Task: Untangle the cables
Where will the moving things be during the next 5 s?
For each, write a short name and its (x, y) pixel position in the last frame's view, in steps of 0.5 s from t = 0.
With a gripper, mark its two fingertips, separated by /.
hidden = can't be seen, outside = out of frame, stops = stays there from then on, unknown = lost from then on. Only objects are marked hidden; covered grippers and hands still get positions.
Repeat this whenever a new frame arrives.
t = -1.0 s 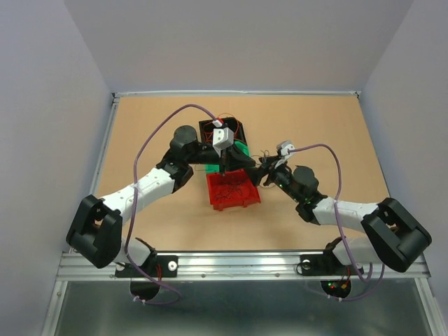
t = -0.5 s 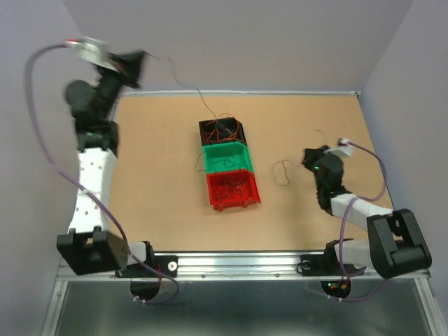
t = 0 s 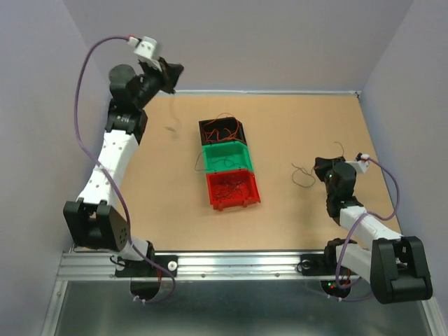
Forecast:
thin dark cable: (172, 116) (186, 72) (197, 146) (191, 139) hidden hidden hidden (230, 167) hidden hidden hidden
thin dark cable: (311, 171) (311, 171) (301, 177) (298, 176) (298, 175) (298, 175) (298, 175) (295, 175) (293, 176) (289, 172) (276, 161)
robot's left gripper: (180, 66)/(180, 66) (219, 118)/(219, 118) (215, 137)/(215, 137) (189, 111)/(189, 111) (200, 72)/(200, 72) (225, 138)/(225, 138) (229, 162)/(229, 162) (220, 148)/(227, 164) (250, 139)/(256, 160) (237, 150)/(246, 170) (225, 140)/(237, 159)
robot's right gripper: (318, 158)/(318, 158) (312, 159)/(312, 159) (295, 156)/(307, 166) (291, 150)/(306, 159) (291, 150)/(306, 159) (291, 150)/(306, 159) (291, 149)/(306, 158) (295, 154)/(295, 154) (286, 145)/(303, 154) (294, 164)/(311, 177) (284, 169)/(284, 169)

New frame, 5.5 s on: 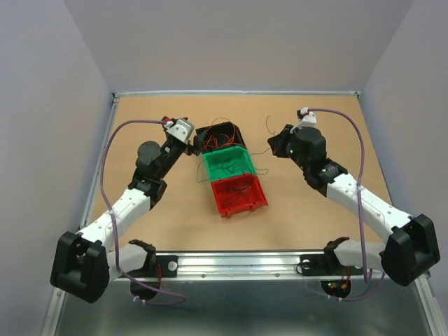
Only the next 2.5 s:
thin dark cable: (230, 167) (230, 167) (230, 167) hidden (218, 169) (218, 169)
thin dark cable: (262, 150) (237, 119) (234, 144) hidden (216, 169) (216, 169)
robot's left gripper: (188, 118)/(207, 130) (175, 117)/(193, 126) (171, 115)/(189, 122) (174, 116)/(191, 124) (174, 116)/(192, 124) (162, 116)/(184, 122)
robot's right gripper: (269, 139)/(269, 139) (244, 79)/(244, 79) (238, 136)/(238, 136) (211, 165)/(212, 165) (214, 157)/(234, 149) (251, 143)/(276, 141)

